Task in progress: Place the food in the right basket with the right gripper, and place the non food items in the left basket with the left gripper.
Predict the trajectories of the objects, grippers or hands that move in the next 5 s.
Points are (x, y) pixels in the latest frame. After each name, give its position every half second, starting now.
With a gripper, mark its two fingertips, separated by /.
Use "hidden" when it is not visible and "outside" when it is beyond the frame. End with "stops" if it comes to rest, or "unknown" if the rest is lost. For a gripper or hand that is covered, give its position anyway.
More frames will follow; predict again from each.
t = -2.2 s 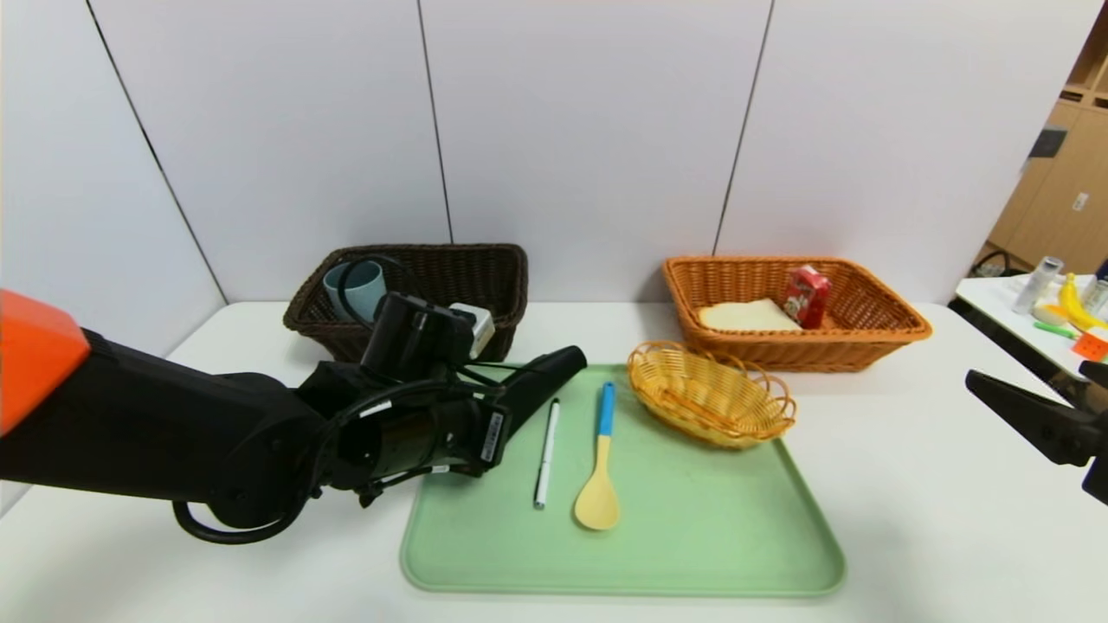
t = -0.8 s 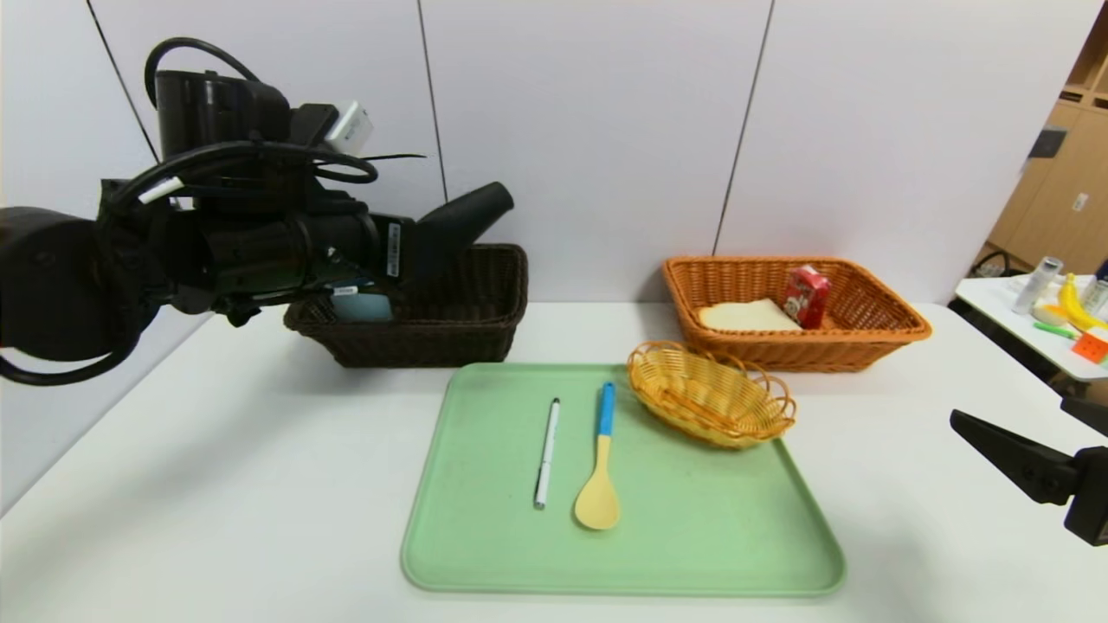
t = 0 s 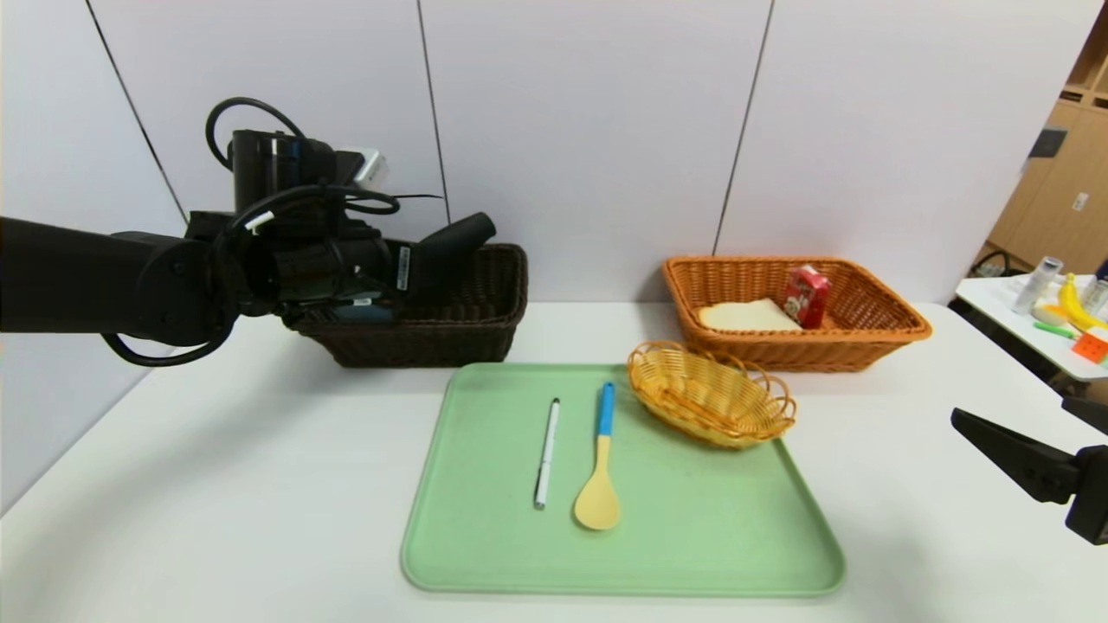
black case: (436, 253) (438, 263) (436, 299) (433, 298) (433, 298) (433, 298) hidden hidden hidden (433, 298) (433, 298)
robot's left gripper: (409, 257)/(411, 257) (413, 257)/(415, 258) (397, 255)/(432, 260) (387, 232)/(445, 241) (377, 280)/(456, 295) (412, 392)/(504, 407) (430, 410)/(525, 442) (468, 415)/(565, 439) (477, 442)/(567, 463) (492, 437)/(577, 455) (496, 440)/(579, 458)

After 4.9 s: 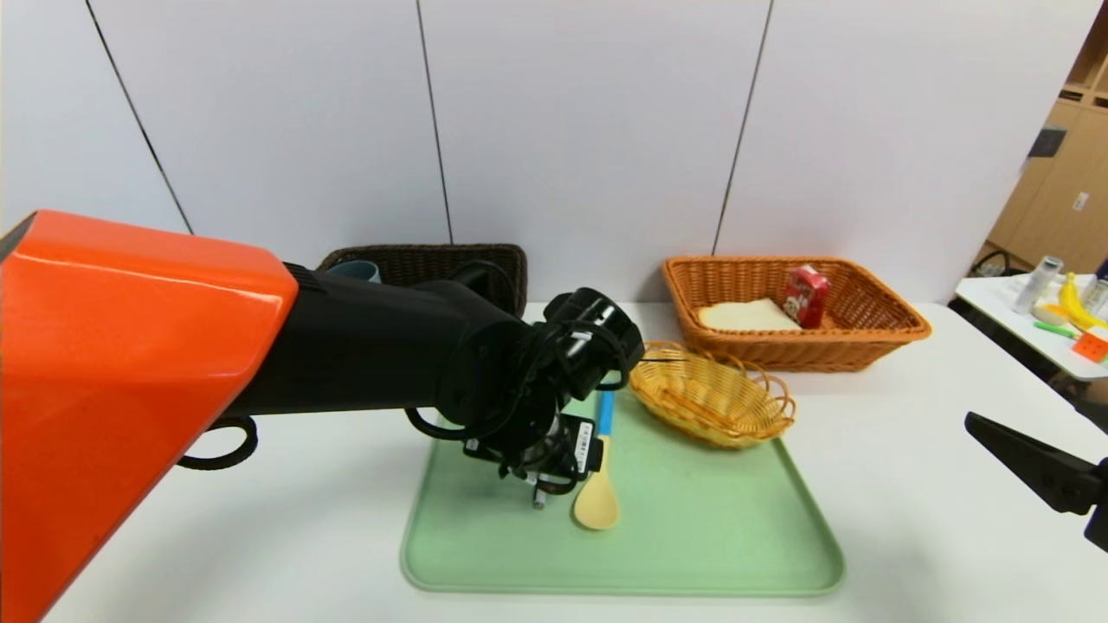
white pen: (547, 453) (547, 453) (546, 453) (537, 448) (542, 423) (522, 347) (461, 241) (426, 226) (425, 256) (426, 271) (427, 278)
robot's left gripper: (497, 439)/(581, 457) (494, 442)/(576, 460) (502, 441)/(567, 457) (532, 451)/(535, 451) (534, 448)/(536, 449) (536, 365)/(538, 365) (458, 235)/(460, 235) (424, 225)/(427, 225) (424, 257)/(426, 257) (427, 269)/(429, 269) (424, 267)/(429, 267)

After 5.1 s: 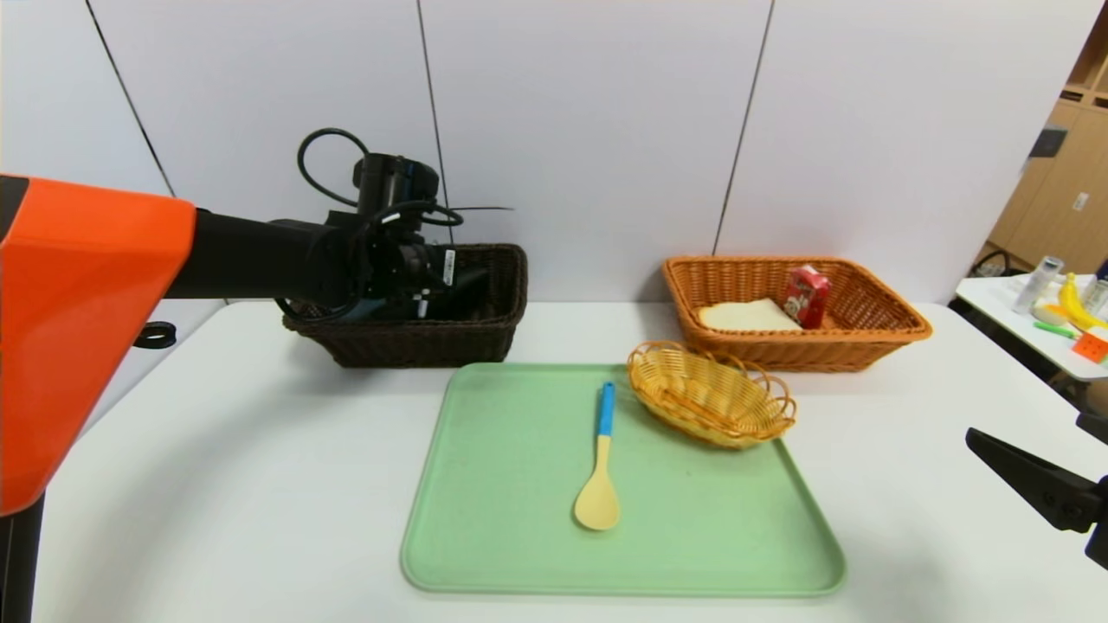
white pen: (428, 279) (454, 296) hidden hidden (457, 299) stops
robot's left gripper: (420, 264)/(432, 265) (401, 249)/(449, 253) (437, 256)/(509, 265) (476, 347)/(569, 357) (507, 395)/(605, 404) (526, 428)/(618, 437) (545, 438)/(632, 449) (543, 436)/(625, 445) (537, 436)/(618, 446) (550, 439)/(600, 445) (570, 442)/(578, 443)
robot's right gripper: (981, 442)/(1085, 428) (981, 442)/(1086, 428) (985, 444)/(1090, 430) (994, 448)/(1100, 434) (1010, 430)/outside (1029, 424)/outside (1030, 431)/outside (1038, 436)/outside stops

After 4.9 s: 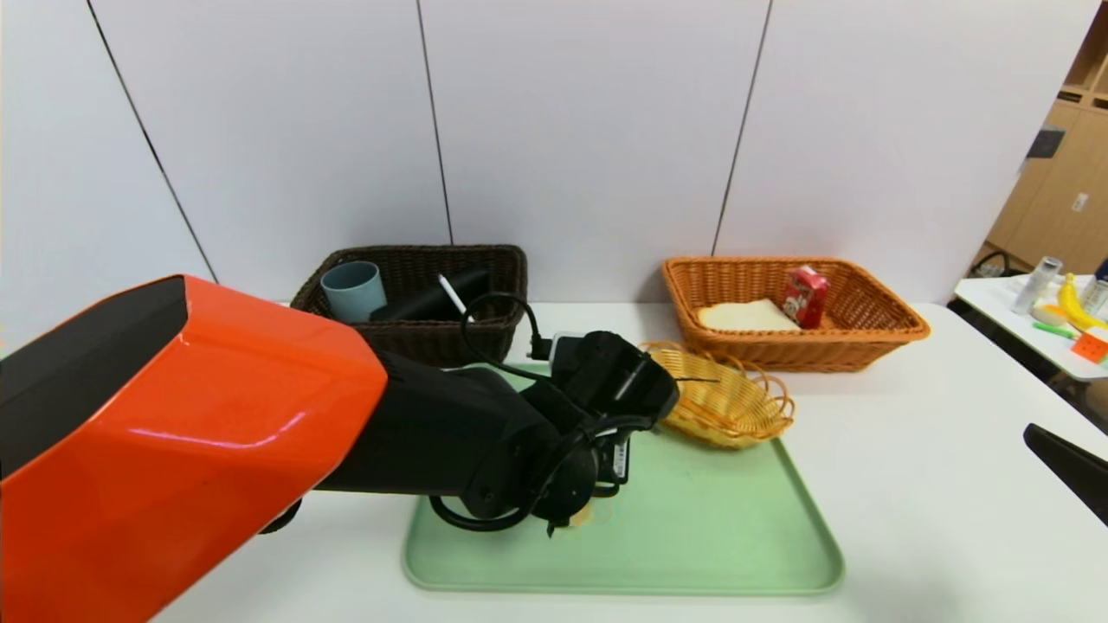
wooden spoon with blue handle: (587, 459) (580, 444) (523, 373) (462, 297) (419, 247) (425, 262) (430, 278) (431, 282) stops
robot's left gripper: (566, 442)/(582, 444) (570, 429)/(578, 430) (526, 316)/(535, 318) (413, 208)/(421, 209) (419, 234)/(426, 235) (421, 253)/(427, 254) (404, 246)/(444, 253) (394, 234)/(451, 243) (356, 213)/(427, 226) (123, 265)/(235, 275) outside/(70, 386)
robot's right gripper: (1037, 441)/outside (1034, 446)/outside (1026, 461)/outside (1023, 469)/outside (1024, 471)/outside (1024, 471)/outside (1024, 470)/outside (1024, 469)/outside (1034, 448)/outside outside outside

